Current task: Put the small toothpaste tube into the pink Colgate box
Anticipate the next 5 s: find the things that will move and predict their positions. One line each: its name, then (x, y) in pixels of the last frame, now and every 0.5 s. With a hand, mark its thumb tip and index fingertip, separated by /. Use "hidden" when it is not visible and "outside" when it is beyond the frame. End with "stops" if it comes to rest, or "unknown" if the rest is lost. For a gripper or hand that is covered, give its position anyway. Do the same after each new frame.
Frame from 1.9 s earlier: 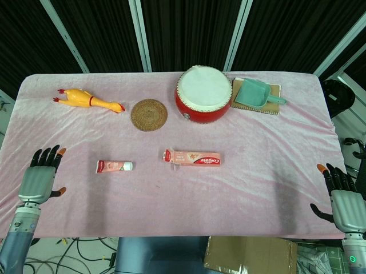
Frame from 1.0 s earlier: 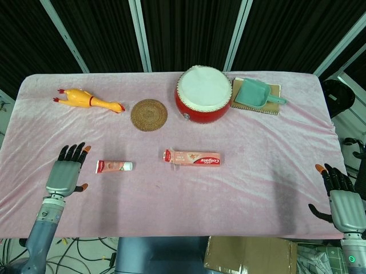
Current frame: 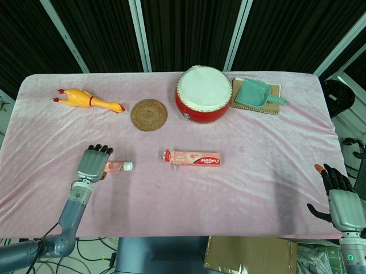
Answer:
small toothpaste tube: (114, 166) (114, 166) (114, 165) (117, 163) (124, 146) (125, 133) (122, 128) (121, 126) (119, 125) stops
left robot hand: (105, 173)/(112, 149) (109, 172)/(114, 154) (112, 171)/(117, 155) (115, 168)/(120, 154) (119, 151)/(127, 139) (119, 140)/(128, 125) (117, 133)/(125, 119) (115, 131)/(123, 118) (113, 129)/(122, 117) stops
right robot hand: (308, 204)/(315, 165) (308, 203)/(315, 164) (307, 203)/(315, 164) (305, 202)/(313, 163) (282, 181)/(285, 142) (252, 170)/(248, 138) (231, 173)/(226, 142) (218, 173)/(213, 144) (209, 171)/(206, 146) (206, 167)/(204, 150) (207, 168)/(205, 152)

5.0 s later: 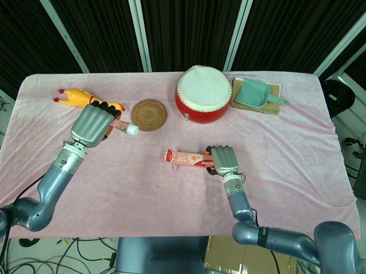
small toothpaste tube: (117, 123) (124, 122) (139, 121) (142, 115) (146, 118) (153, 122) (161, 124) (171, 124) (186, 123) hidden hidden
pink Colgate box: (193, 159) (190, 156) (202, 150) (206, 148) (202, 148) (199, 149) (197, 149) (196, 149) (200, 147) (208, 144) (216, 142)
left robot hand: (112, 128)/(120, 116) (117, 127)/(126, 114) (134, 125)/(148, 116) (136, 121)/(154, 113) (141, 123)/(160, 116) (148, 127)/(167, 119) (157, 130)/(176, 122) (167, 130)/(186, 123) (184, 131)/(205, 122) (206, 140)/(229, 119) (184, 148)/(208, 116)
right robot hand: (207, 168)/(205, 152) (204, 167)/(203, 150) (214, 163)/(215, 145) (216, 163)/(218, 145) (212, 164)/(215, 146) (209, 165)/(213, 147) (207, 166)/(211, 148) (206, 165)/(210, 148) (206, 163)/(211, 146) (211, 158)/(218, 143) (220, 157)/(227, 143)

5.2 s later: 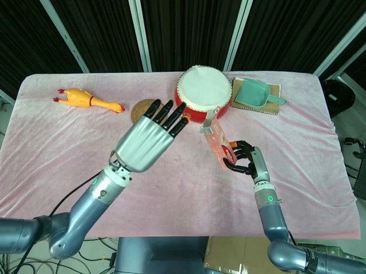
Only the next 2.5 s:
pink Colgate box: (220, 142) (228, 159) (225, 167) (223, 171) stops
left robot hand: (164, 150)/(190, 115) (106, 166)/(116, 134) (88, 174)/(93, 142) (76, 184)/(78, 149) (54, 195)/(51, 155) (41, 195)/(33, 156)
right robot hand: (224, 159)/(230, 144) (235, 174)/(239, 159) (234, 182)/(239, 159) (250, 189)/(257, 155) (303, 197)/(312, 156) (343, 203)/(355, 159)

